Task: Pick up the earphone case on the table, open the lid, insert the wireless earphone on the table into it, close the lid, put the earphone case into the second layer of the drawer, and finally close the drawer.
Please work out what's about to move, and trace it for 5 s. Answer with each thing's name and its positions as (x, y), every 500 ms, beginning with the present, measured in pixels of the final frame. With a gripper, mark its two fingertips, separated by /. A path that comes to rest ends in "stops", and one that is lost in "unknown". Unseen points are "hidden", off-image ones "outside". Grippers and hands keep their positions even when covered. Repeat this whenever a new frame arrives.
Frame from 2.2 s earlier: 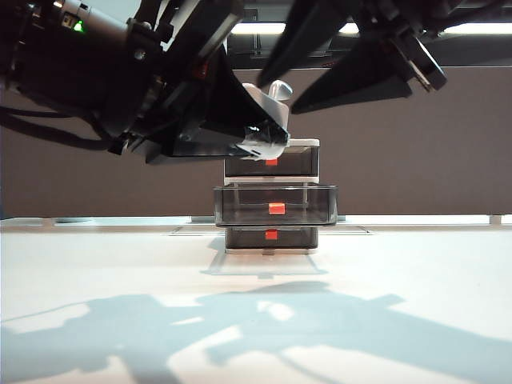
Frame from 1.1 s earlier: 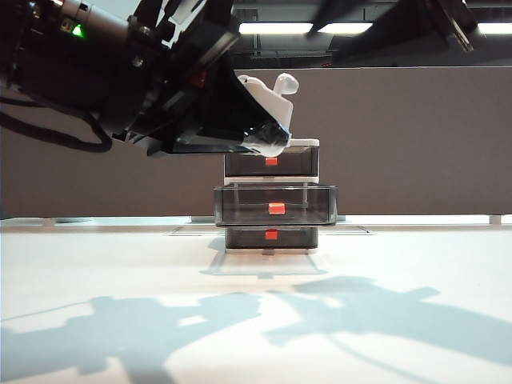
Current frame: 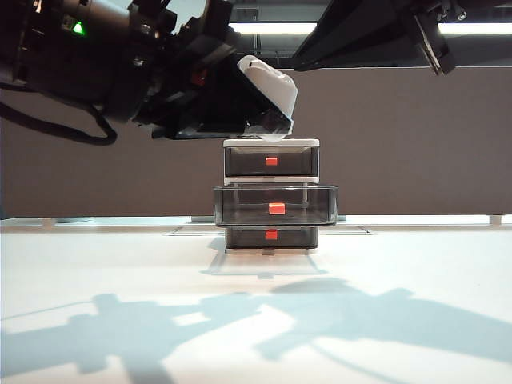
white earphone case: (268, 97) (306, 56) (322, 39) (324, 34) (277, 73) (258, 124) (268, 163) (287, 197) (295, 210) stops
robot's left gripper: (269, 123)/(283, 120) (290, 105)/(305, 100) (322, 60)/(340, 47) (322, 61)/(340, 47) (231, 81)/(243, 71) (264, 146)/(276, 140) (268, 182)/(286, 175) (265, 182)/(290, 172) (262, 75)/(265, 73) (251, 107)/(254, 107) (261, 139)/(264, 138)
robot's right gripper: (300, 66)/(300, 66) (337, 81)/(337, 81) (312, 60)/(312, 60) (309, 52)/(309, 52) (344, 56)/(344, 57) (344, 59)/(344, 60) (344, 60)/(344, 60) (347, 62)/(347, 62) (349, 82)/(350, 82) (334, 137)/(334, 138) (313, 196)/(313, 196)

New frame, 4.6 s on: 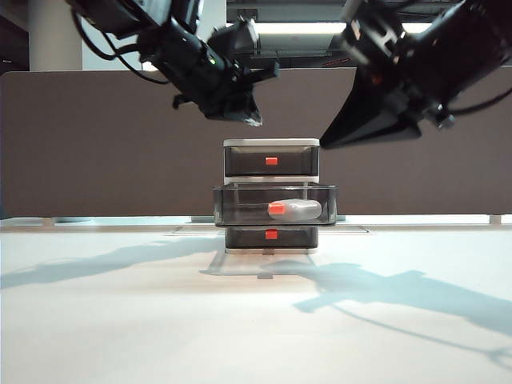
white earphone case: (295, 210) (295, 210) (295, 209) (295, 206) (289, 204) (284, 201) stops
translucent drawer with orange handle: (275, 205) (275, 205) (275, 204) (275, 202) (269, 199) stops
robot's left gripper: (256, 117)/(259, 117) (260, 141)/(263, 141) (260, 143)/(263, 143) (260, 143)/(263, 143) (260, 143)/(263, 143) (260, 143)/(263, 143) (260, 143)/(263, 143) (252, 127)/(255, 127) (212, 67)/(215, 66) (137, 46)/(141, 44) (80, 60)/(84, 58)
robot's right gripper: (328, 144)/(328, 144) (309, 203)/(309, 204) (303, 213)/(304, 213) (295, 207)/(295, 207) (281, 201)/(281, 201) (285, 191)/(285, 191) (295, 188)/(295, 188) (303, 149)/(303, 149) (380, 65)/(380, 66) (452, 73)/(452, 73) (452, 71)/(453, 71)

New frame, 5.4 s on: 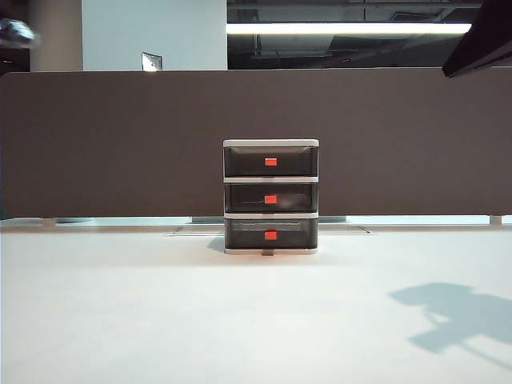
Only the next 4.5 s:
robot's left gripper: (18, 42)/(22, 40) outside outside outside stops
robot's right gripper: (452, 71)/(453, 71) (452, 71)/(453, 71) (452, 71)/(453, 71) (452, 71)/(453, 71) (452, 71)/(453, 71) (452, 71)/(453, 71) outside outside outside outside

